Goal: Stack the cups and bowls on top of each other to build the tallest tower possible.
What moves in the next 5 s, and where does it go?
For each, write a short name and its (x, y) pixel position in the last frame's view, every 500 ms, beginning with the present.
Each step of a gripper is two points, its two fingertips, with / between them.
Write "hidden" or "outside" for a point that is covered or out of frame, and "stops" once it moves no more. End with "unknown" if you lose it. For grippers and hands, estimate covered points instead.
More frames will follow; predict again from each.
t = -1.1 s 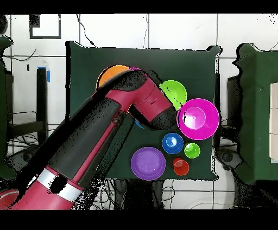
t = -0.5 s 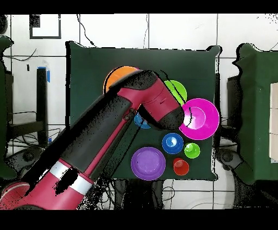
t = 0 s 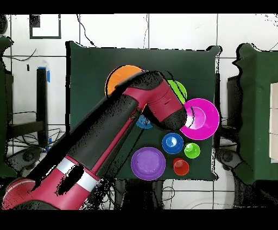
orange bowl: (127, 88) (124, 85) (122, 83) (123, 83) (126, 85) (132, 88) stops
robot gripper: (143, 97)/(147, 99) (140, 95)/(144, 97) (138, 93)/(142, 95) (138, 92)/(144, 96) (138, 92)/(146, 97) (137, 92)/(146, 98) (132, 93)/(140, 99) (121, 103)/(130, 109) (116, 116)/(124, 122) (121, 124)/(130, 130) (127, 130)/(136, 136)

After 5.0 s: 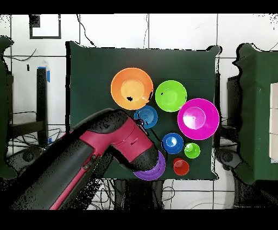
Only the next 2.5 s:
robot gripper: (127, 130)/(136, 136) (133, 132)/(142, 138) (152, 133)/(161, 139) (164, 130)/(173, 136) (169, 123)/(178, 129) (172, 118)/(181, 124)

